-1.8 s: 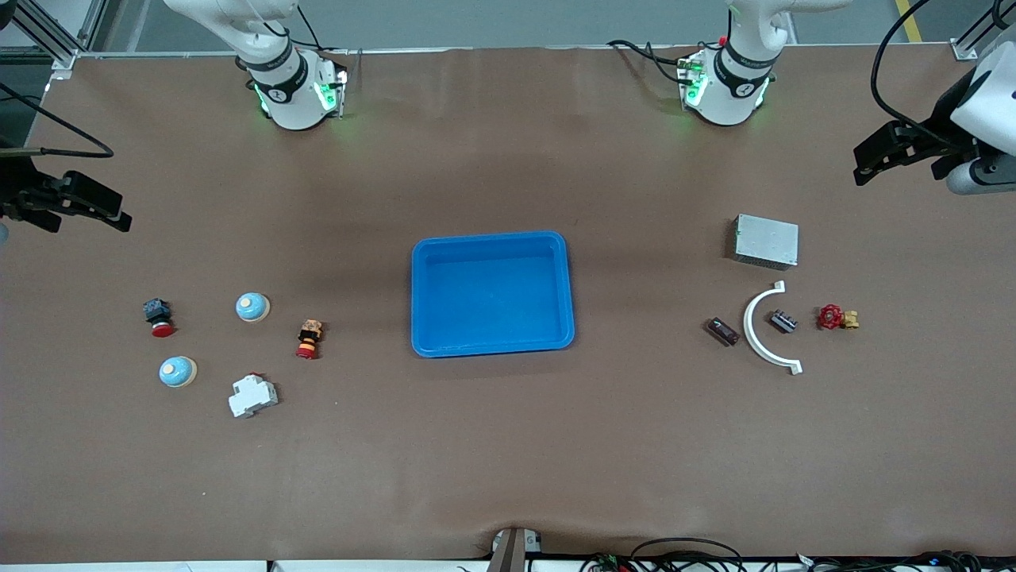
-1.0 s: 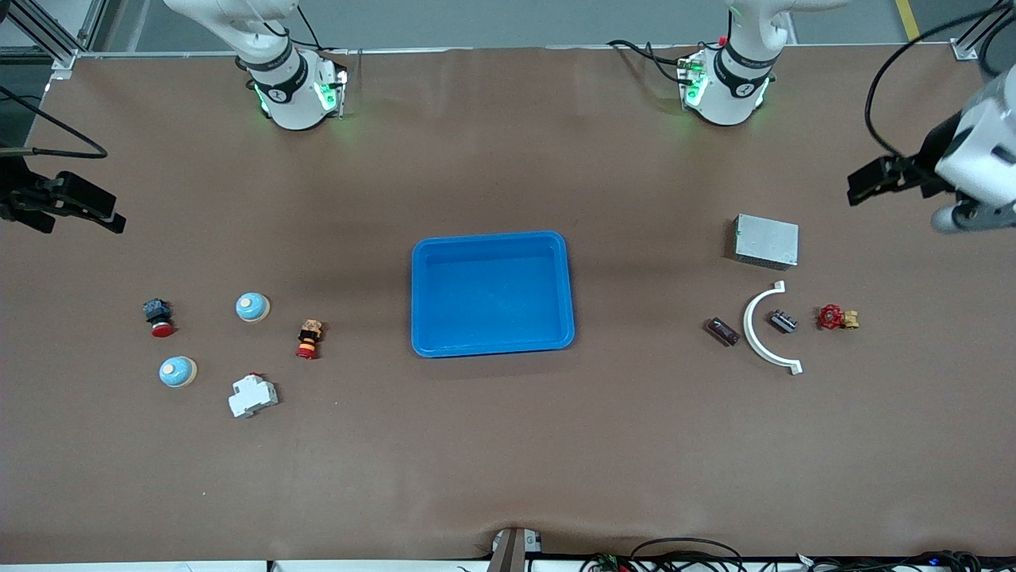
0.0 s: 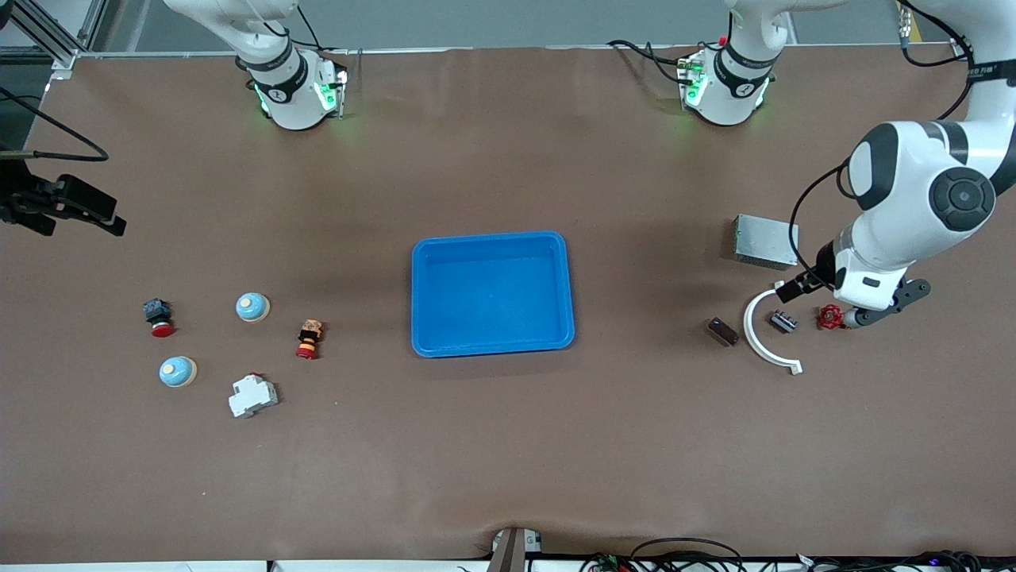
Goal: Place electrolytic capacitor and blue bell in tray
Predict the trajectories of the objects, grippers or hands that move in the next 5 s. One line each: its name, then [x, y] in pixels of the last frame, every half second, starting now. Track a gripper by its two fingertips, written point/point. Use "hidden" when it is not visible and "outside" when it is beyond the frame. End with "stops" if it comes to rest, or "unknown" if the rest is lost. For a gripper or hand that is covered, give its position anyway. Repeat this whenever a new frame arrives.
blue bell: [252, 307] [252, 307] [252, 307] [252, 307] [252, 307] [252, 307] [252, 307] [259, 305] [310, 291] [361, 277] [401, 272]
black capacitor with grey stripe: [783, 321] [783, 321] [783, 321] [783, 321] [772, 317] [727, 312] [653, 305] [618, 300] [597, 290] [577, 279] [544, 282]
robot's left gripper: [783, 297]/[823, 276] [773, 325]/[802, 301] [768, 331]/[789, 312] [772, 327]/[781, 318] [782, 329]/[792, 319] [709, 316]/[720, 306] [636, 312]/[647, 302] [610, 306]/[621, 296] [592, 296]/[604, 287] [575, 285]/[588, 278] [547, 285]/[559, 278]
robot's right gripper: [57, 229]/[122, 229] [103, 281]/[160, 283] [173, 310]/[221, 312] [203, 305]/[245, 307] [219, 313]/[258, 316] [224, 311]/[262, 314] [229, 311]/[267, 313] [237, 312]/[264, 314] [254, 301]/[281, 306] [344, 274]/[370, 286] [389, 265]/[413, 280]

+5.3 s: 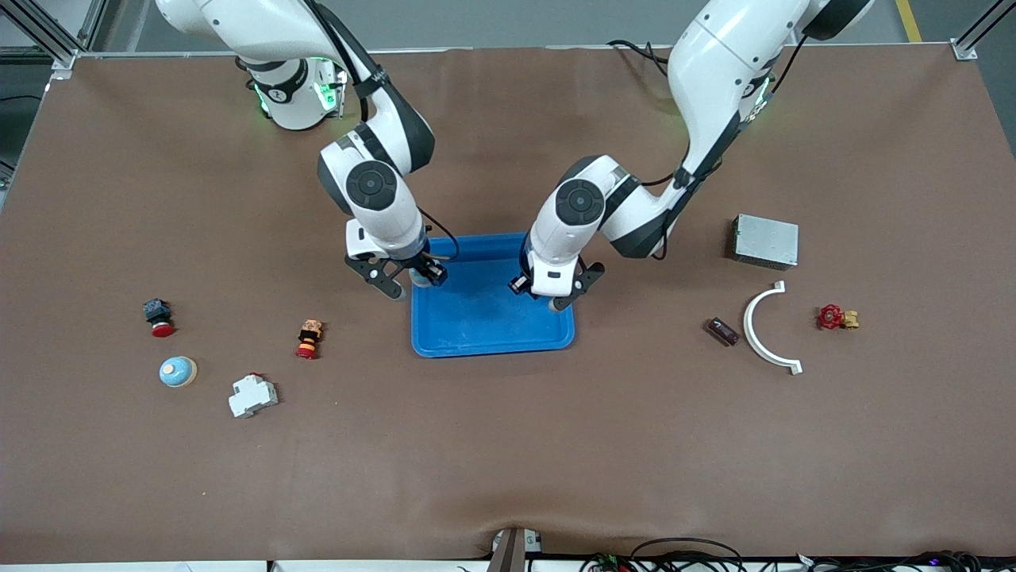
blue bell: [426, 272] [457, 276] [465, 279] stops
black capacitor with grey stripe: [521, 286] [523, 297] [534, 305] [543, 305] stops
dark brown capacitor: [722, 331] [722, 331] [722, 331] [722, 331] hidden hidden [722, 331] [695, 325] [661, 319] [622, 306] [579, 289]
robot's left gripper: [521, 289]/[531, 280] [521, 299]/[531, 289] [530, 310]/[541, 298] [554, 332]/[581, 301] [677, 348]/[709, 319] [704, 336]/[730, 312] [700, 334]/[723, 312] [714, 333]/[723, 323] [689, 330]/[697, 319] [578, 293]/[583, 281] [542, 279]/[545, 266]
robot's right gripper: [411, 265]/[434, 282] [445, 269]/[467, 286] [454, 269]/[475, 286] [458, 276]/[479, 293] [454, 277]/[475, 294] [456, 279]/[476, 296] [439, 271]/[470, 296] [306, 270]/[353, 288] [151, 305]/[203, 304] [117, 351]/[166, 341] [139, 373]/[184, 363]

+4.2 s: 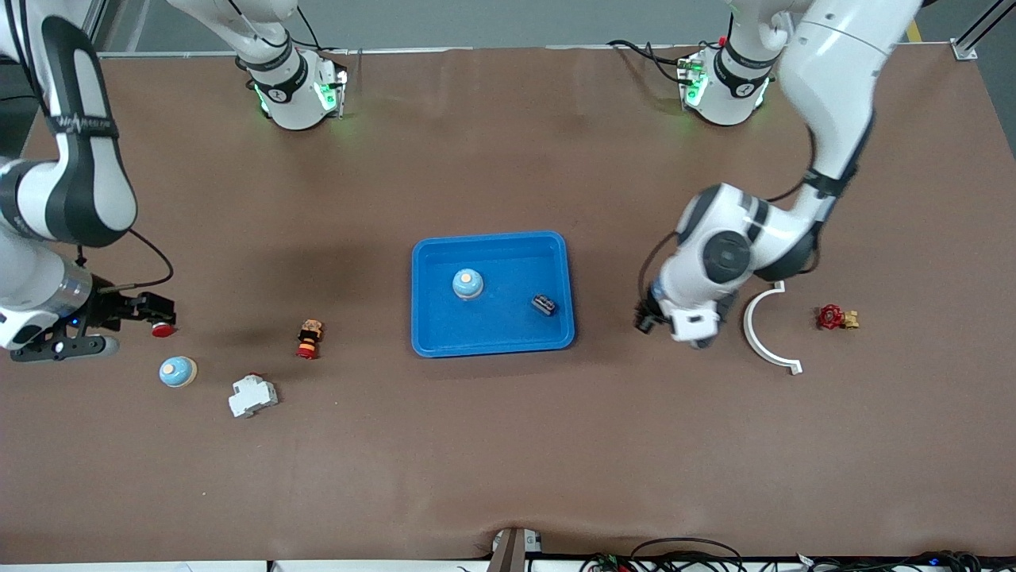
blue bell: [178, 372] [178, 372] [178, 372] [178, 372] [178, 372] [178, 372] [183, 368] [206, 345] [275, 333] [352, 324] [430, 314]
dark brown capacitor: [648, 316] [605, 299] [562, 282] [534, 269] stops
robot's left gripper: [642, 317]/[649, 306] [558, 287]/[563, 274] [536, 273]/[538, 259] [529, 269]/[530, 256] [530, 286]/[534, 252] [568, 302]/[582, 261] [647, 329]/[681, 291] [717, 316]/[764, 284] [778, 300]/[829, 269] [812, 291]/[867, 264] [816, 271]/[874, 249]
robot's right gripper: [119, 327]/[171, 321] [130, 361]/[178, 352] [138, 378]/[182, 368] [139, 381]/[184, 370] [150, 382]/[193, 371] [154, 380]/[195, 370] [165, 376]/[194, 369] [188, 349]/[218, 347] [265, 322]/[296, 329] [369, 304]/[398, 317] [423, 303]/[449, 317]

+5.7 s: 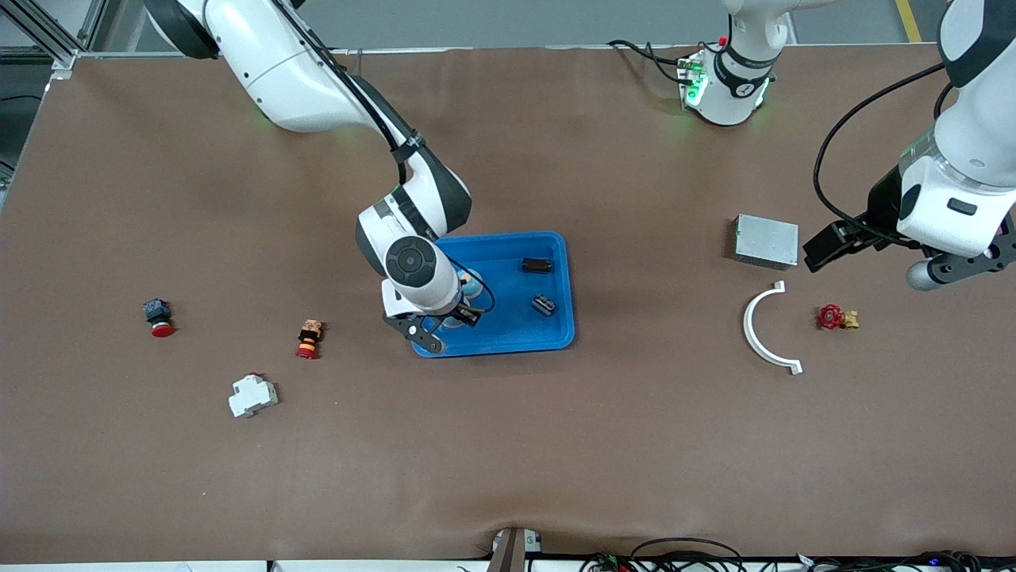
robot's left gripper: [812, 266]/[871, 246] [809, 265]/[868, 245] [808, 264]/[867, 245] [821, 236]/[889, 228] [830, 196]/[900, 188] [834, 183]/[905, 175] [828, 183]/[898, 177] [827, 178]/[897, 171] [827, 177]/[897, 170] [819, 175]/[889, 170] [824, 171]/[892, 163]
robot's right gripper: [443, 304]/[467, 319] [450, 309]/[473, 324] [457, 312]/[480, 327] [457, 312]/[480, 327] [449, 313]/[483, 334] [417, 312]/[457, 332] [287, 325]/[339, 329] [149, 341]/[204, 337] [71, 305]/[133, 306] [72, 271]/[136, 271] [72, 248]/[137, 248]

